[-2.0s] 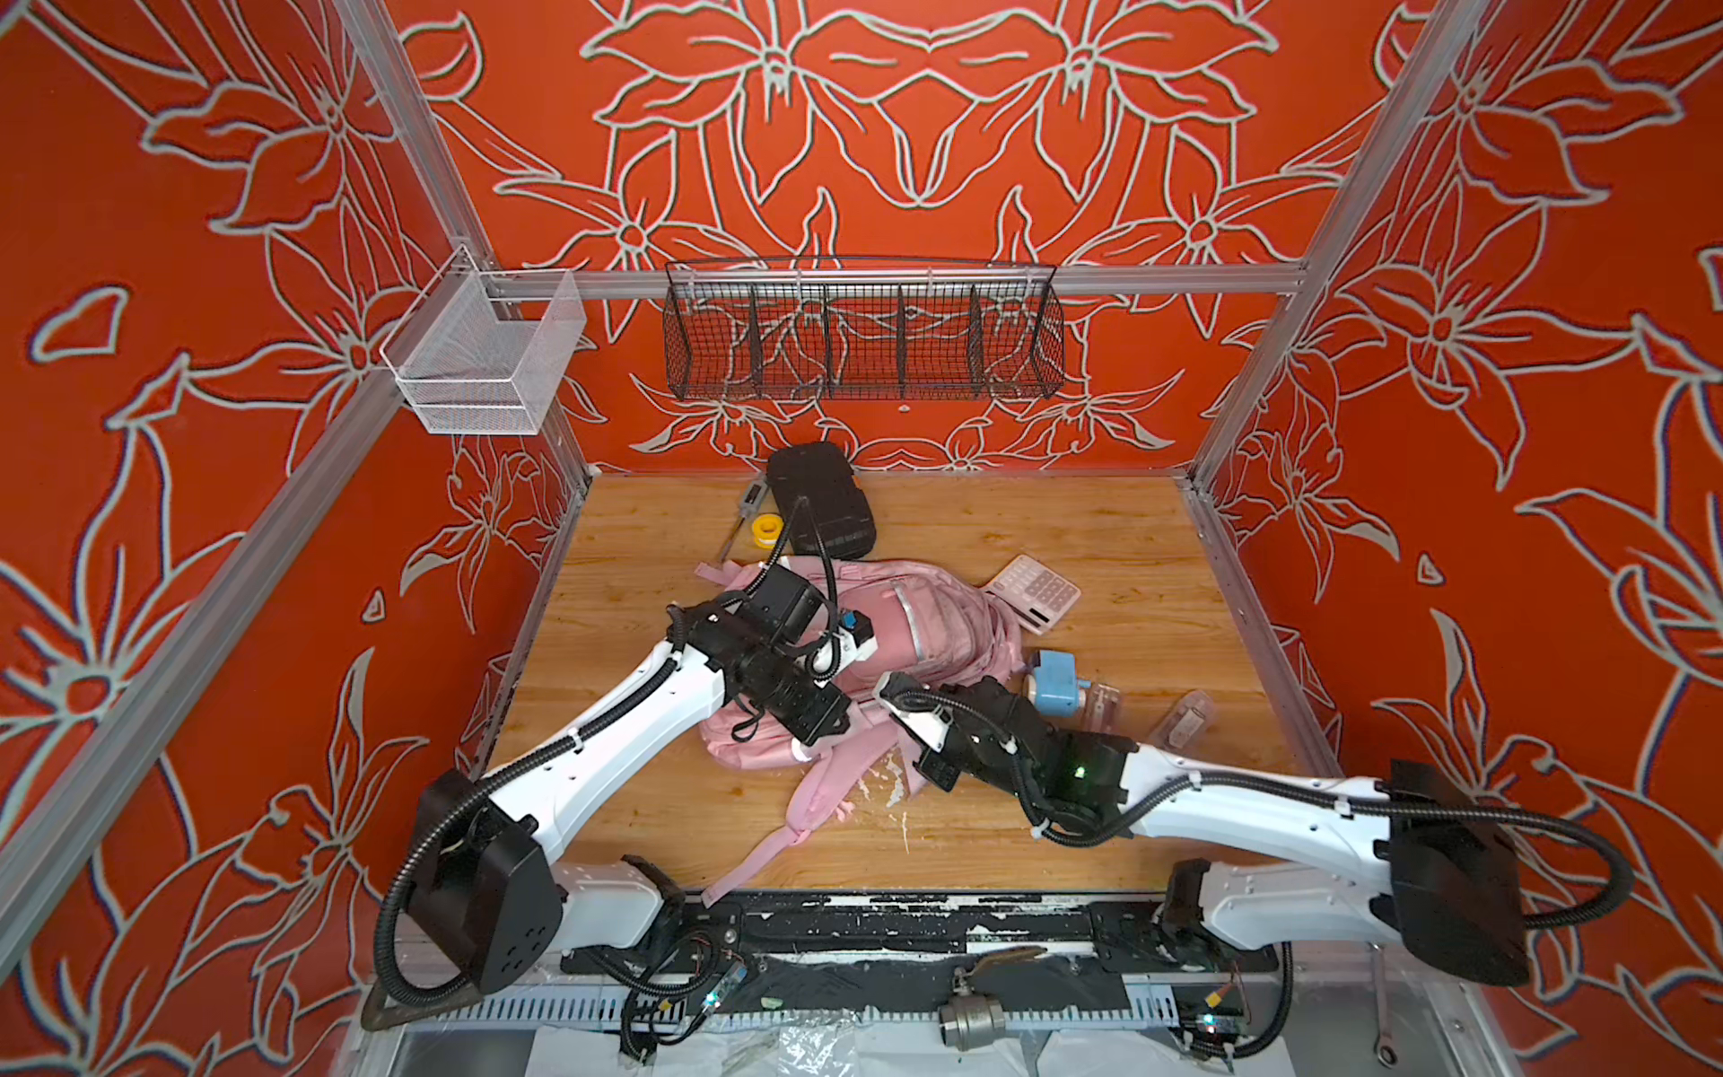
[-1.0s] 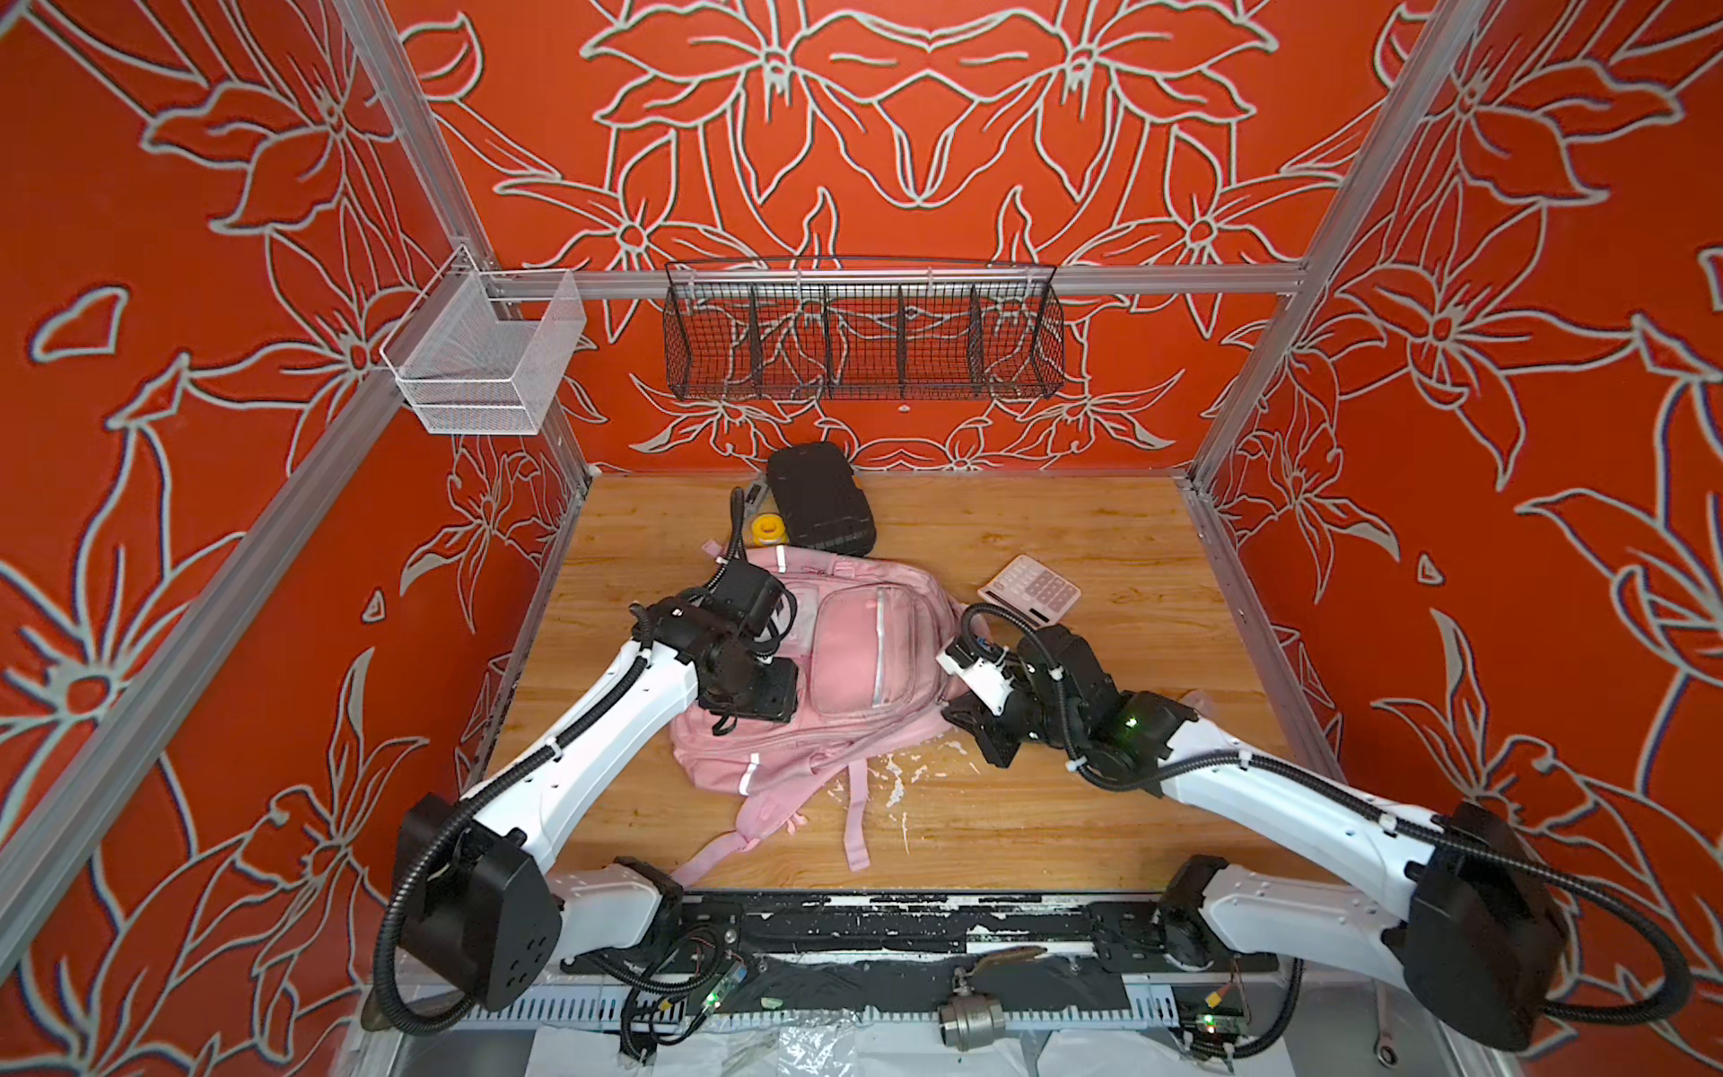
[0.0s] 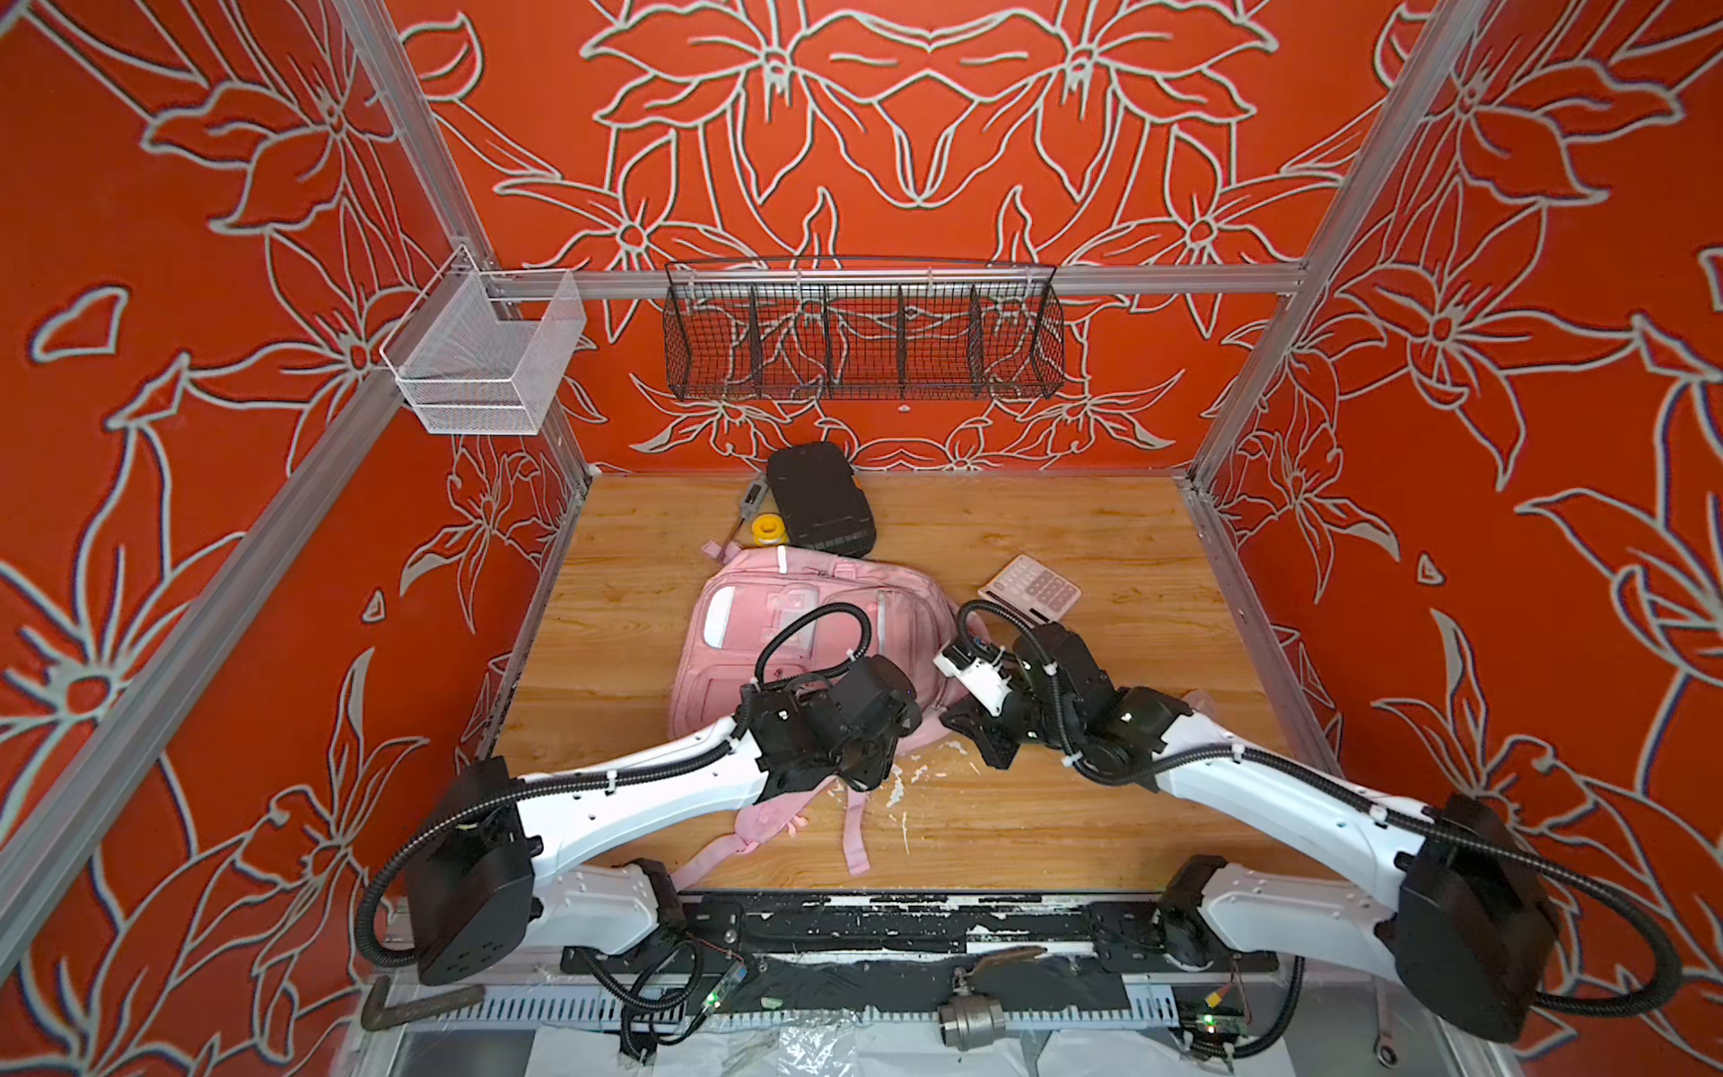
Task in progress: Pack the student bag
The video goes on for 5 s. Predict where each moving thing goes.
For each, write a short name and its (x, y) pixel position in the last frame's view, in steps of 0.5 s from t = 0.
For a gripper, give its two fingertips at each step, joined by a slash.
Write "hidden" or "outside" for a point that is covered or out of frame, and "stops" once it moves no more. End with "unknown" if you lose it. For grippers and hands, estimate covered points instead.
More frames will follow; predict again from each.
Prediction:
pink backpack: (813, 665) (807, 665) (795, 661) (775, 662) (794, 662) (823, 665) (824, 677) stops
robot's left gripper: (890, 739)/(901, 704) (906, 727)/(906, 727) (852, 720)/(852, 719) (802, 745)/(802, 745) (785, 736)/(785, 735) (795, 716)/(795, 716) (775, 762)/(792, 732) (883, 678)/(912, 672) (912, 703)/(939, 708) (933, 721)/(934, 721) (928, 711)/(928, 711)
robot's right gripper: (941, 720)/(943, 718) (942, 720)/(944, 717) (952, 655)/(953, 653) (921, 640)/(922, 639) (944, 647)/(946, 645) (978, 666)/(979, 665) (958, 700)/(959, 698) (954, 692)/(955, 691) (956, 693)/(958, 691) (957, 692)/(959, 691) (968, 642)/(970, 641)

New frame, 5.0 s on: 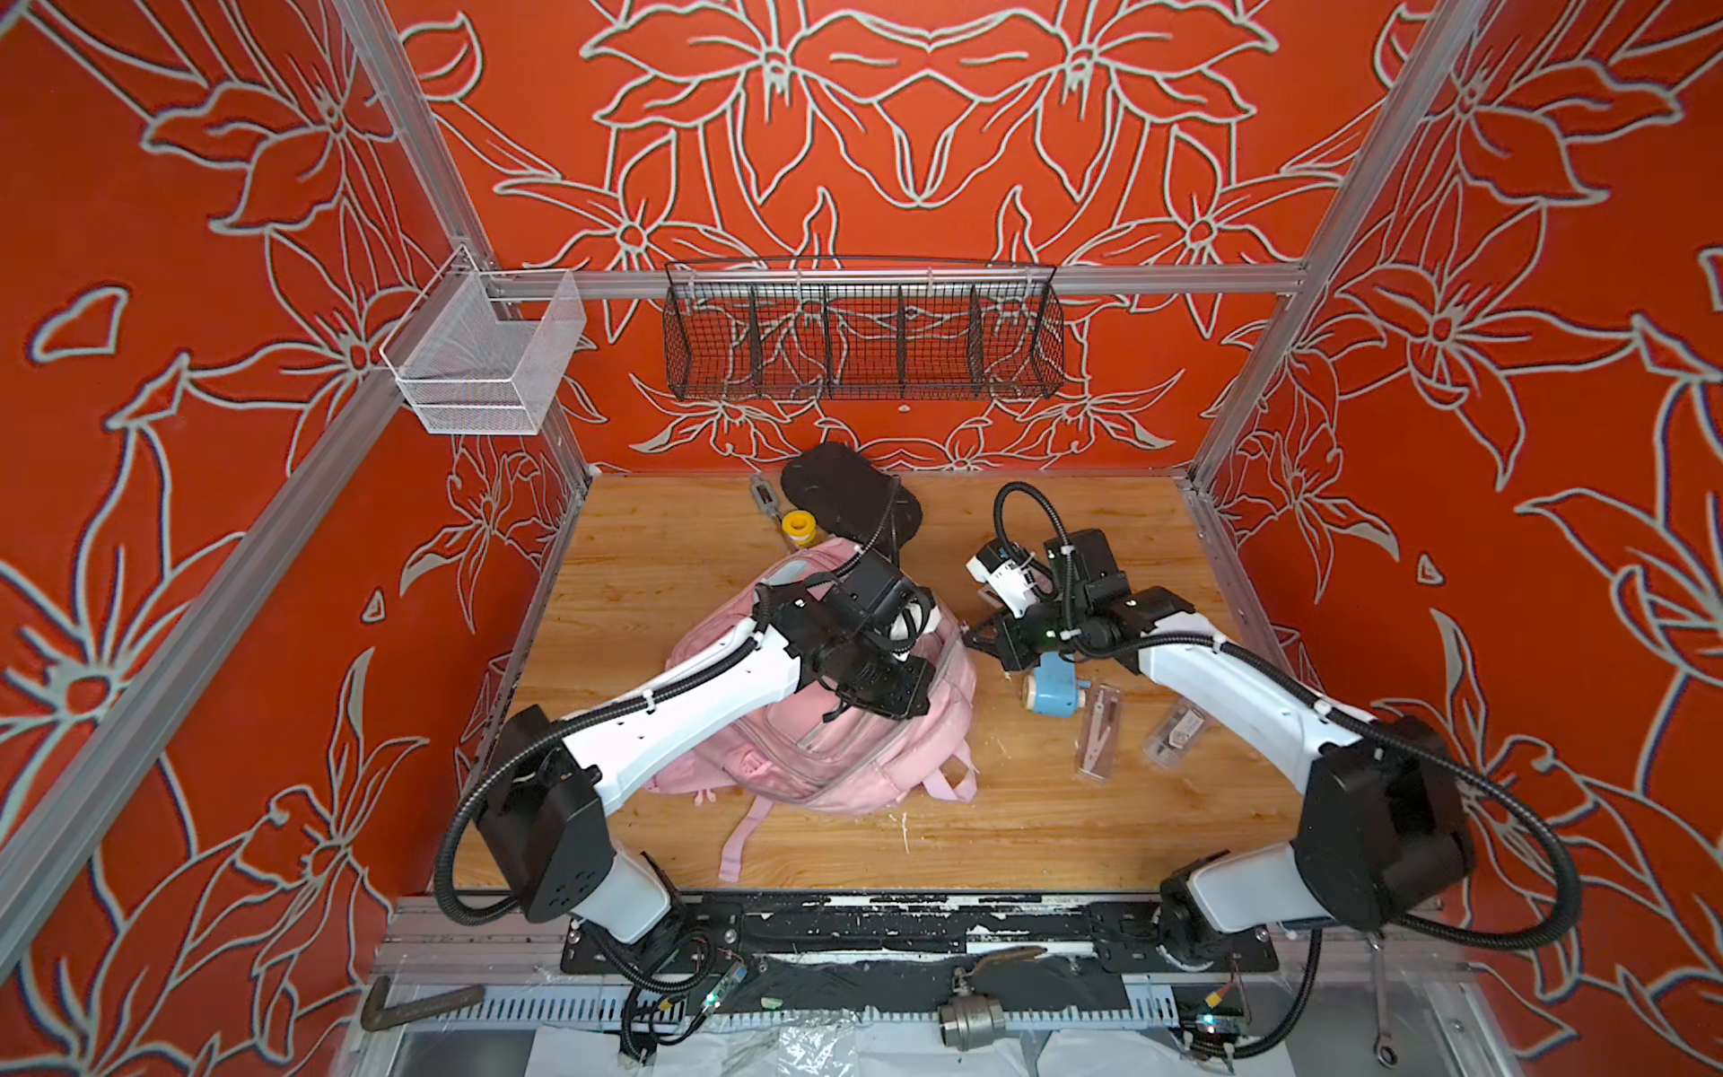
pink backpack: (821, 684) (824, 697) (825, 699) (829, 702) (833, 708) (837, 708) (819, 706) (800, 719) (791, 720) stops
robot's left gripper: (927, 710)/(927, 710) (930, 729)/(931, 729) (935, 736)/(935, 736) (935, 724)/(935, 724) (900, 703)/(936, 725) (885, 719)/(919, 744) (888, 720)/(888, 720) (836, 717)/(837, 718) (821, 708)/(821, 708) (811, 709)/(811, 710) (804, 703)/(804, 703)
robot's right gripper: (968, 639)/(969, 638) (948, 614)/(949, 613) (940, 608)/(941, 607) (936, 597)/(942, 593) (975, 569)/(993, 561) (1019, 587)/(1047, 577) (1014, 597)/(1036, 585) (931, 612)/(940, 591) (894, 647)/(896, 621) (882, 642)/(878, 613) (878, 654)/(871, 630)

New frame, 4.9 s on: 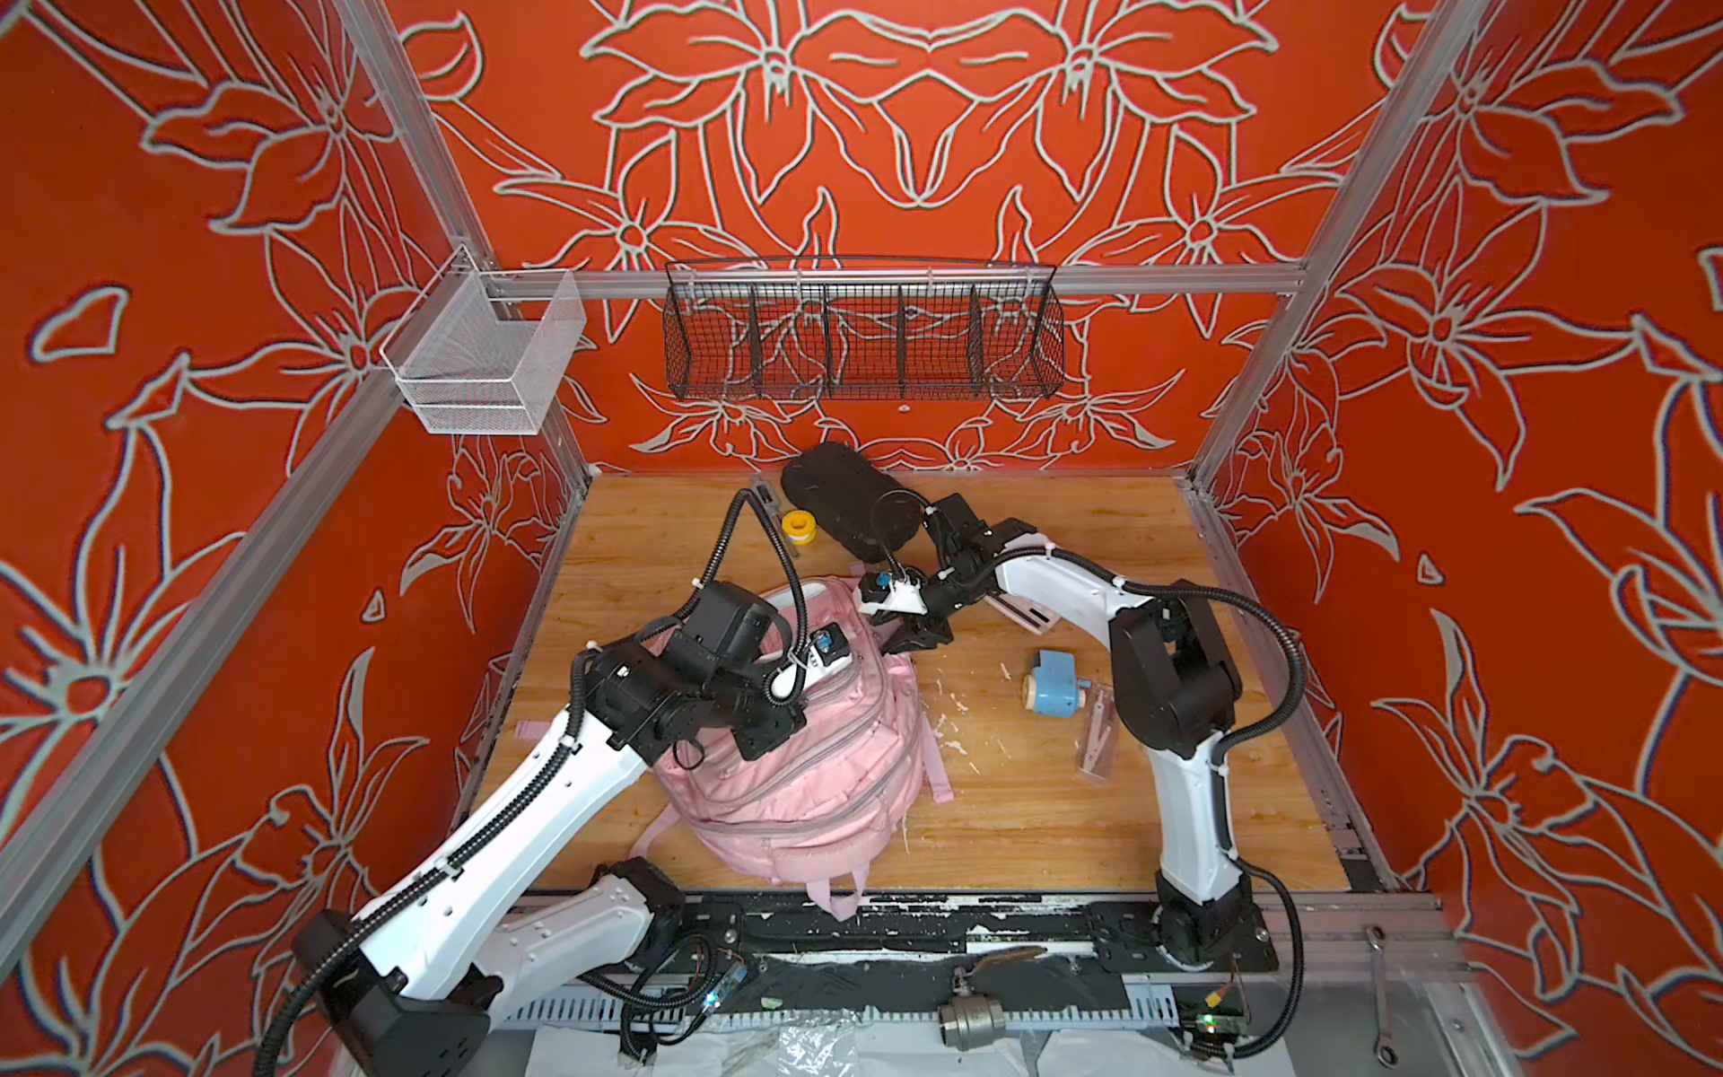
pink backpack: (786, 730) (784, 730) (783, 730) (783, 730) (783, 730) (781, 730) (773, 724) (767, 716) (772, 705) stops
robot's left gripper: (804, 703)/(805, 704) (800, 707)/(800, 707) (797, 706)/(797, 706) (798, 703)/(798, 704) (797, 702)/(798, 703) (795, 705)/(795, 706) (785, 701)/(786, 701) (778, 691)/(778, 692) stops

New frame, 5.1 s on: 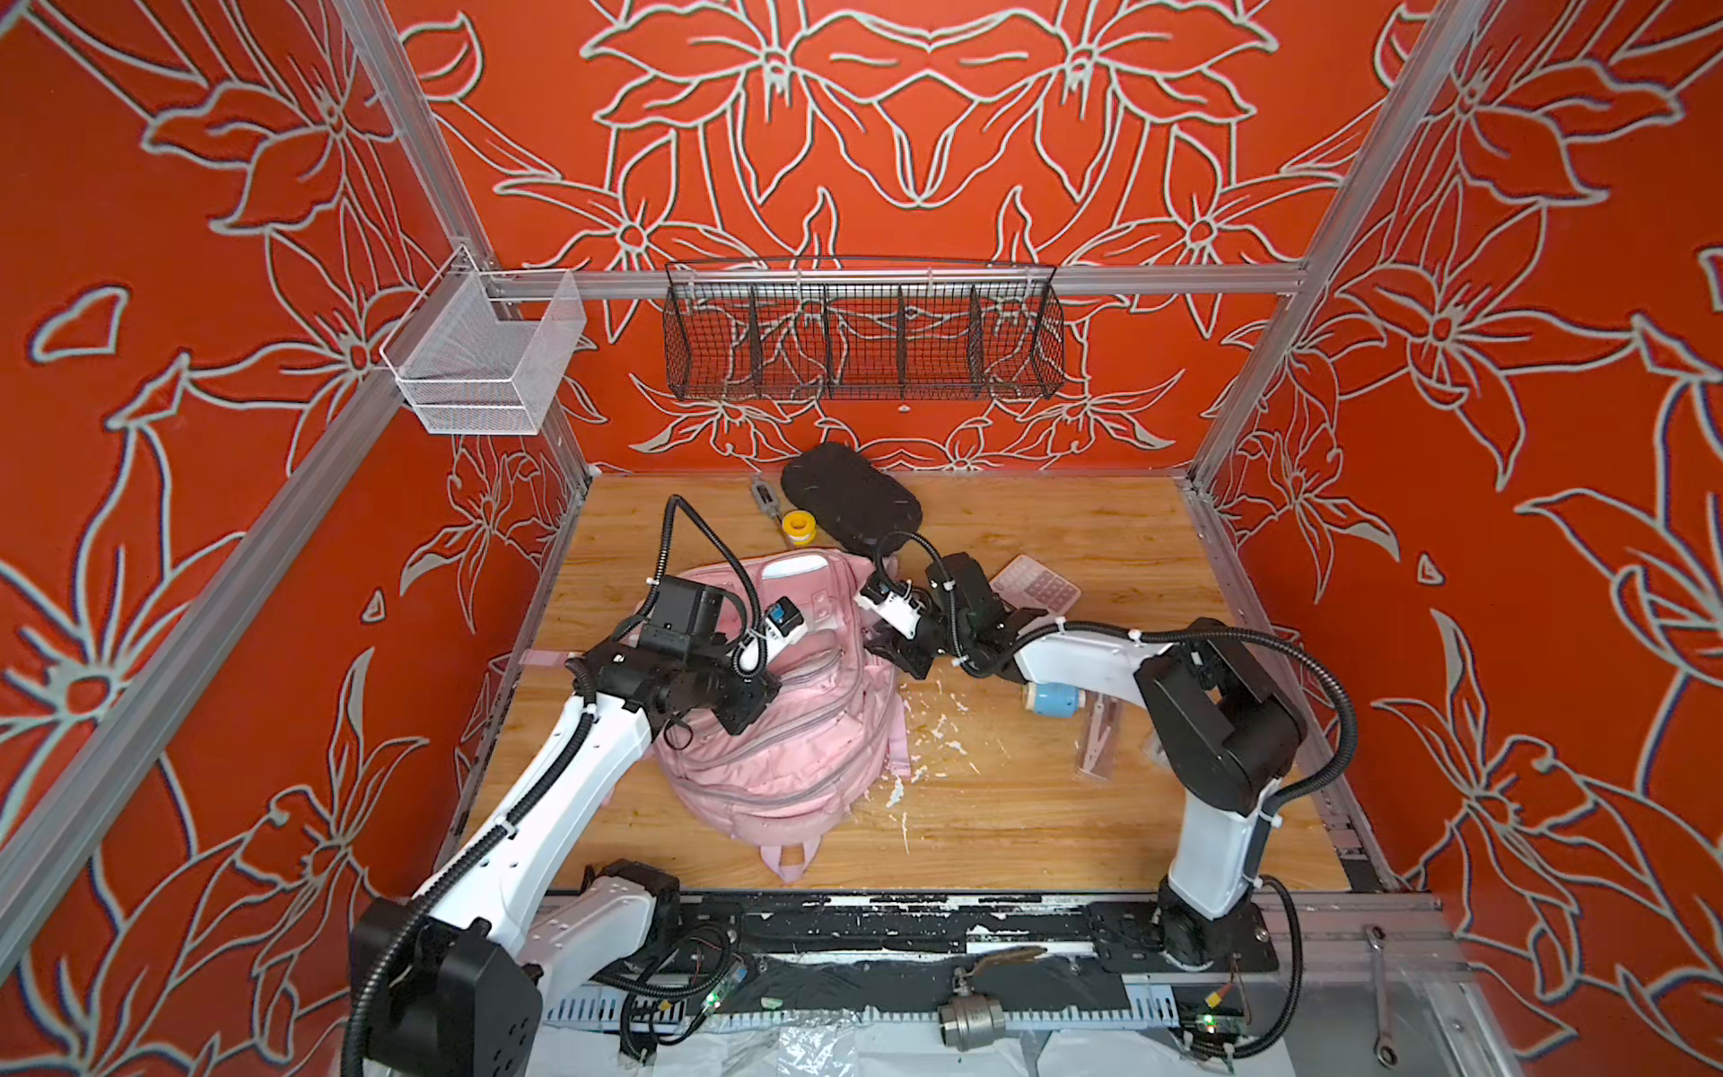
robot's left gripper: (777, 684)/(778, 685) (766, 689)/(766, 690) (765, 690)/(765, 690) (766, 690)/(766, 691) (766, 690)/(766, 691) (766, 690)/(766, 691) (766, 691)/(766, 691) (765, 684)/(766, 684) (775, 674)/(775, 674) (796, 677)/(796, 677) (824, 674)/(824, 674)
robot's right gripper: (866, 648)/(874, 632) (868, 646)/(870, 631) (872, 641)/(873, 631) (865, 644)/(865, 636) (862, 658)/(863, 652) (863, 653)/(863, 650) (866, 646)/(866, 645) (869, 653)/(869, 651) (876, 674)/(876, 673) (878, 650)/(878, 649) (904, 655)/(904, 653)

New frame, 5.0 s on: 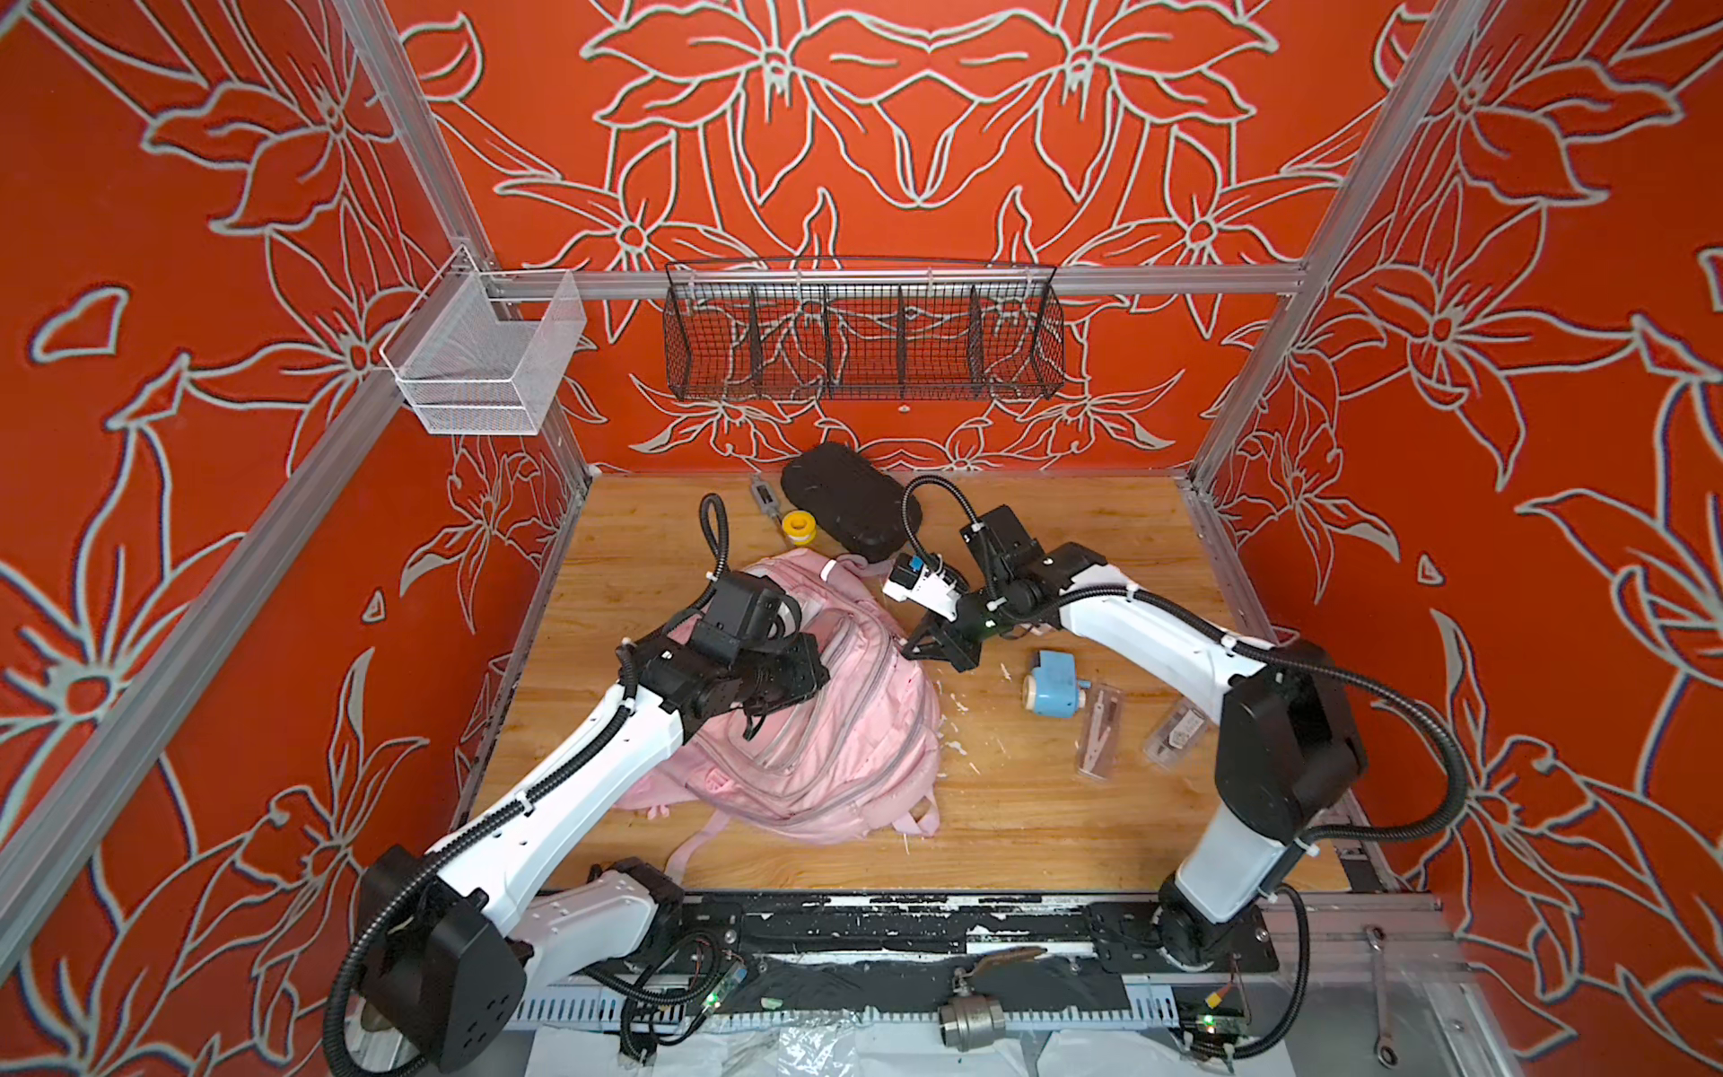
robot's left gripper: (824, 674)/(824, 674) (829, 664)/(830, 663) (830, 649)/(831, 649) (831, 634)/(832, 634) (832, 620)/(832, 619) (834, 632)/(862, 619) (840, 669)/(875, 667) (870, 673)/(871, 673) (870, 637)/(871, 636) (867, 621)/(868, 621) (860, 620)/(861, 619)
robot's right gripper: (904, 655)/(904, 653) (898, 686)/(899, 683) (875, 718)/(876, 716) (863, 743)/(863, 740) (851, 758)/(851, 755) (876, 732)/(876, 729) (892, 719)/(892, 716) (897, 718)/(897, 715) (897, 709)/(898, 707) (876, 718)/(877, 715) (841, 724)/(841, 721)

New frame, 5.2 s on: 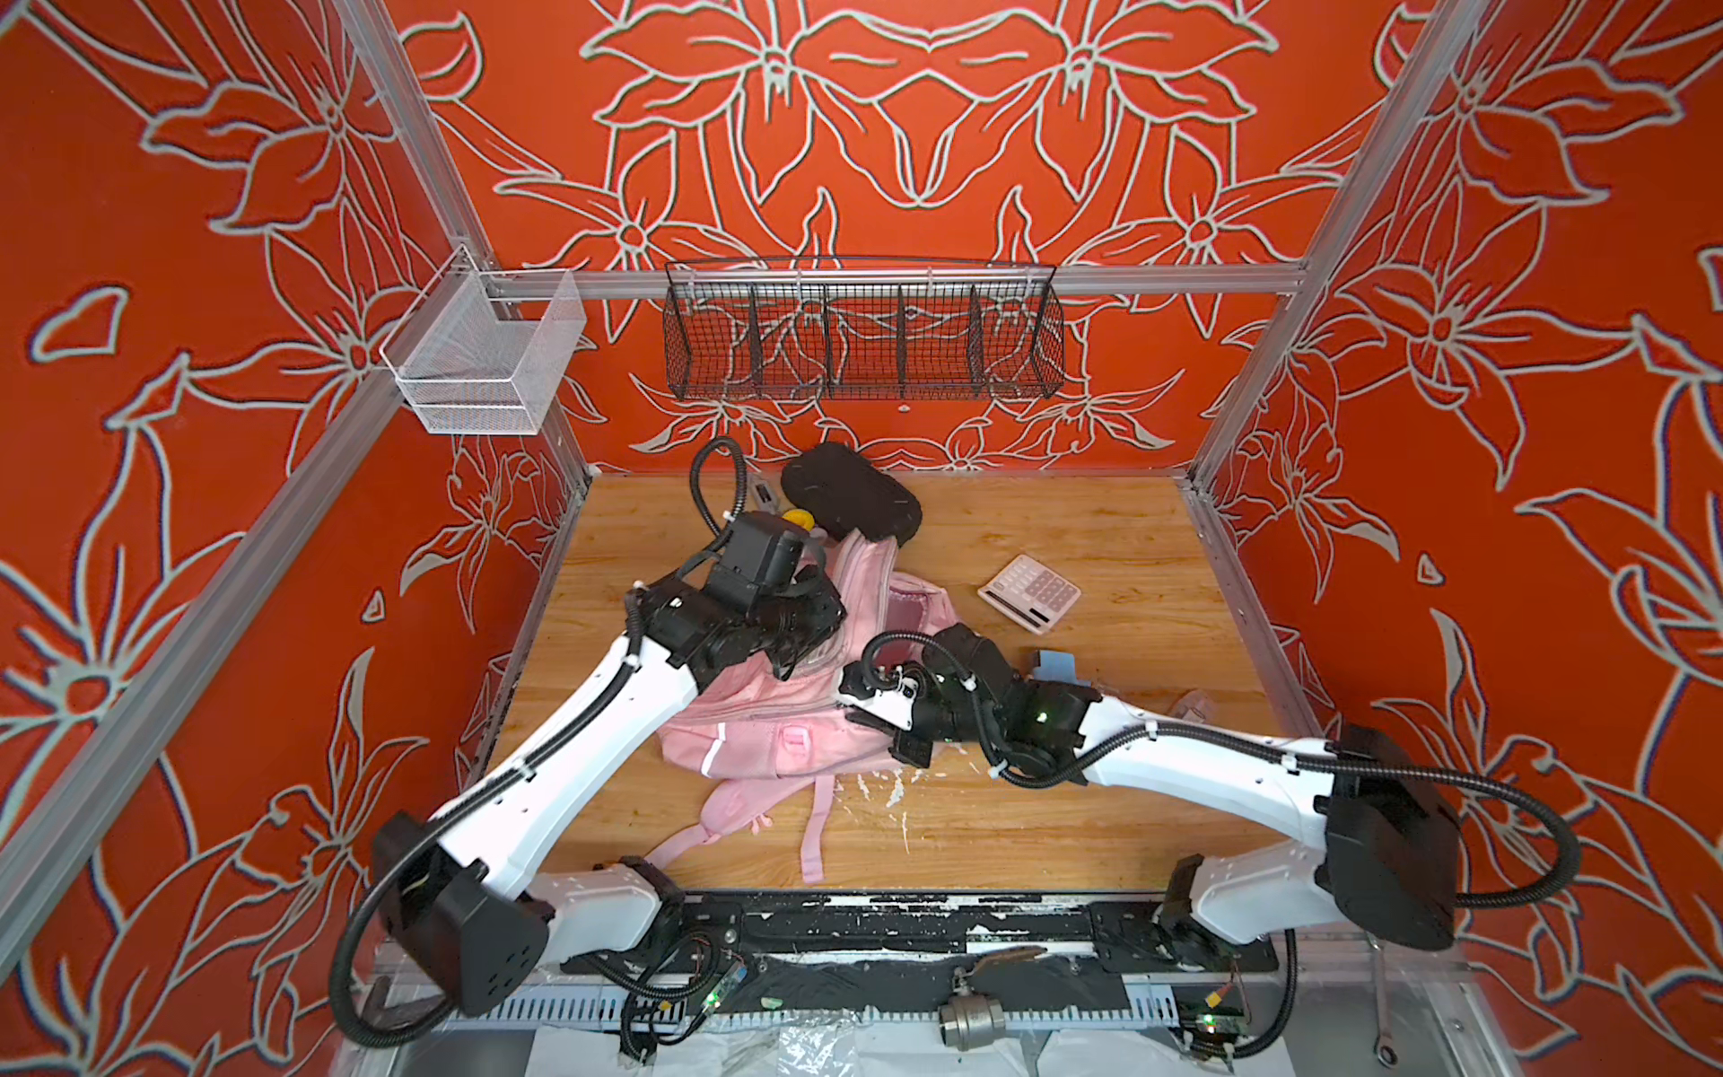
robot's left gripper: (843, 614)/(844, 613) (841, 616)/(842, 615) (866, 595)/(867, 594) (874, 585)/(875, 584) (889, 569)/(890, 568) (884, 581)/(885, 580) (823, 606)/(824, 606) (807, 635)/(809, 635) (858, 597)/(893, 594) (912, 565)/(950, 559) (925, 568)/(962, 562)
robot's right gripper: (847, 720)/(847, 717) (876, 698)/(876, 695) (892, 677)/(892, 674) (871, 687)/(872, 684) (841, 714)/(842, 711) (821, 727)/(826, 711) (853, 678)/(871, 638) (958, 590)/(986, 580) (1004, 571)/(1022, 595) (1005, 597)/(1011, 630) (999, 599)/(1001, 626)

